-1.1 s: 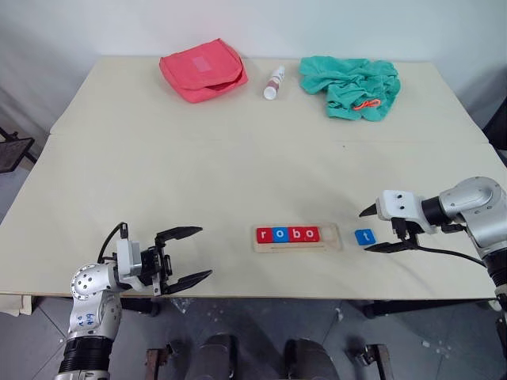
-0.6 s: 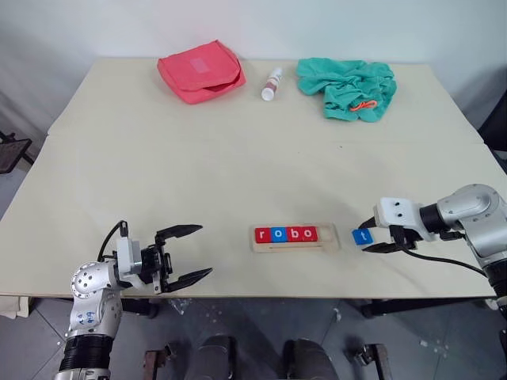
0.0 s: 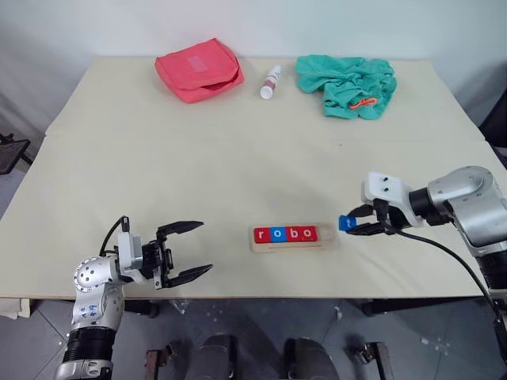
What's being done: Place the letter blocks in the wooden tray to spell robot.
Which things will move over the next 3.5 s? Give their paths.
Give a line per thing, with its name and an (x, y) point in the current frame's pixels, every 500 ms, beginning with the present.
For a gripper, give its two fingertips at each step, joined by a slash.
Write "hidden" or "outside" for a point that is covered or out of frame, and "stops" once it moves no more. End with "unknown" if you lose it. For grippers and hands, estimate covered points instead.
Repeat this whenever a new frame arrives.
blue letter t block: (347, 223) (333, 226) (327, 232) (326, 233) (326, 233) stops
left gripper: (204, 223)/(212, 265) (204, 222)/(213, 265) (204, 223)/(214, 266) (205, 221)/(214, 264) (205, 219)/(214, 261) (202, 220)/(212, 261) (191, 213)/(204, 250) (173, 202)/(189, 237)
right gripper: (347, 215)/(346, 232) (332, 214)/(333, 237) (327, 214)/(329, 246) (331, 221)/(333, 241) (337, 229)/(337, 234) (334, 229)/(334, 233) (353, 220)/(353, 232) (373, 209)/(373, 241)

